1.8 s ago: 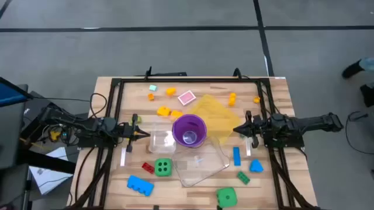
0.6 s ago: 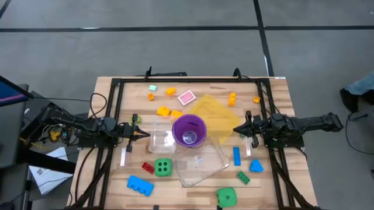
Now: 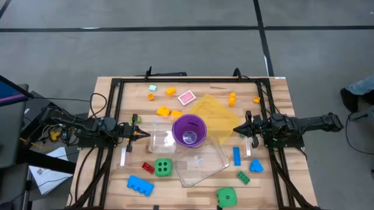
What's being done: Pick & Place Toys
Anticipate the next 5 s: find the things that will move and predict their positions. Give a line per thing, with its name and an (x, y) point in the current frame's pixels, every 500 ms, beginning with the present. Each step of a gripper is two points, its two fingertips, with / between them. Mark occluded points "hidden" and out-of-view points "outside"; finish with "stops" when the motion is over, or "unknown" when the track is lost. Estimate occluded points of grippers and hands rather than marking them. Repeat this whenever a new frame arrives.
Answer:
robot's left gripper: (151, 135)/(151, 136) (151, 135)/(151, 136) (151, 132)/(151, 132) (145, 119)/(145, 119) (111, 99)/(111, 99) (107, 97)/(106, 98) (103, 94)/(103, 95) (107, 73)/(105, 80) (111, 57)/(110, 73) (121, 60)/(121, 76) (126, 62)/(127, 78)
robot's right gripper: (233, 130)/(233, 130) (233, 130)/(233, 130) (233, 130)/(233, 130) (237, 124)/(237, 124) (267, 104)/(267, 104) (279, 100)/(279, 100) (283, 94)/(283, 94) (285, 82)/(282, 79) (281, 80)/(275, 72) (260, 94)/(263, 92) (247, 125)/(257, 123)

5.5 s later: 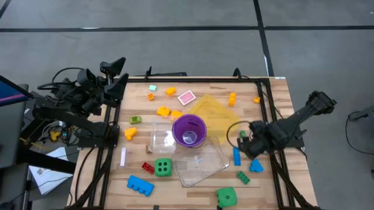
pale pink flat box: hidden hidden hidden hidden hidden (253, 139) (248, 119) (221, 114) (205, 119) (193, 123) (189, 124)
robot's left gripper: (125, 57)/(127, 72) (125, 54)/(129, 68) (124, 53)/(129, 67) (123, 50)/(129, 63) (122, 48)/(128, 60) (127, 50)/(135, 62) (168, 77)/(176, 88) (193, 89)/(199, 104) (194, 105)/(195, 121) (190, 117)/(189, 130) (187, 117)/(187, 131)
robot's right gripper: (247, 145)/(258, 144) (244, 154)/(256, 155) (244, 157)/(254, 158) (243, 155)/(253, 155) (247, 155)/(249, 155) (257, 145)/(259, 144) (244, 122)/(246, 120) (227, 119)/(228, 117) (211, 124)/(211, 121) (202, 125)/(202, 123) (197, 125)/(197, 122)

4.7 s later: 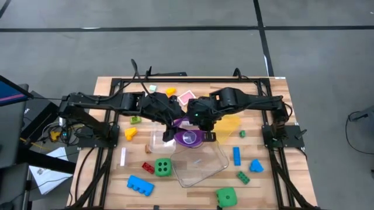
pale pink flat box: (190, 124) (188, 124) (185, 123) (176, 119) (167, 117) (157, 126) (161, 130) (162, 135) stops
robot's left gripper: (188, 118)/(187, 131) (187, 115)/(187, 128) (188, 122)/(187, 126) (181, 119)/(181, 122) (160, 116)/(160, 119) (157, 128)/(157, 130) (159, 131)/(159, 133) (161, 136)/(161, 138) (163, 139)/(163, 142) stops
robot's right gripper: (199, 126)/(198, 122) (197, 125)/(197, 122) (197, 125)/(197, 121) (197, 122)/(197, 117) (211, 102)/(214, 94) (227, 90)/(231, 83) (225, 95)/(230, 88) stops

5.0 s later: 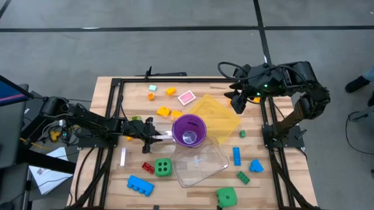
robot's left gripper: (163, 137)/(163, 141) (163, 138)/(162, 143) (163, 136)/(163, 142) (165, 134)/(165, 141) (160, 112)/(162, 120) (138, 75)/(143, 81) (131, 61)/(137, 68) (137, 70)/(142, 75) (127, 129)/(131, 131) (117, 148)/(124, 150) (118, 155)/(125, 157)
robot's right gripper: (225, 94)/(229, 87) (225, 94)/(229, 87) (225, 94)/(229, 87) (225, 94)/(229, 87) (225, 94)/(229, 86) (236, 83)/(241, 76) (240, 77)/(245, 69) stops

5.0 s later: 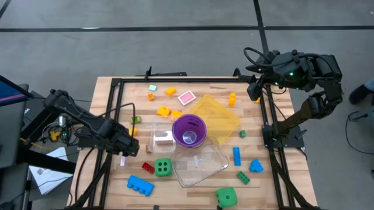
lavender flat box: (124, 157) (124, 157) (124, 157) (124, 157) (126, 160) (148, 155) (153, 136) (157, 117) (163, 125) stops
robot's left gripper: (118, 155)/(125, 157) (120, 156)/(126, 157) (121, 157)/(127, 158) (123, 157)/(125, 157) (126, 160)/(127, 161) (148, 151)/(149, 153) (153, 110)/(154, 113) (153, 118)/(153, 120) (159, 122)/(159, 124) (162, 124)/(162, 126) (162, 126)/(162, 128)

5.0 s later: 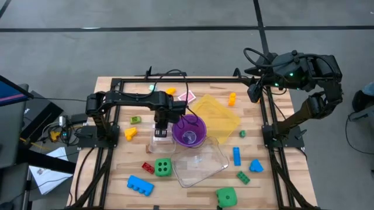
robot's left gripper: (162, 126)/(162, 128) (162, 126)/(162, 128) (161, 129)/(161, 131) (162, 128)/(162, 131) (162, 130)/(162, 132) (162, 128)/(162, 133) (163, 123)/(162, 131) (163, 115)/(163, 123) (157, 105)/(159, 112) (149, 109)/(151, 116) (141, 119)/(144, 126)

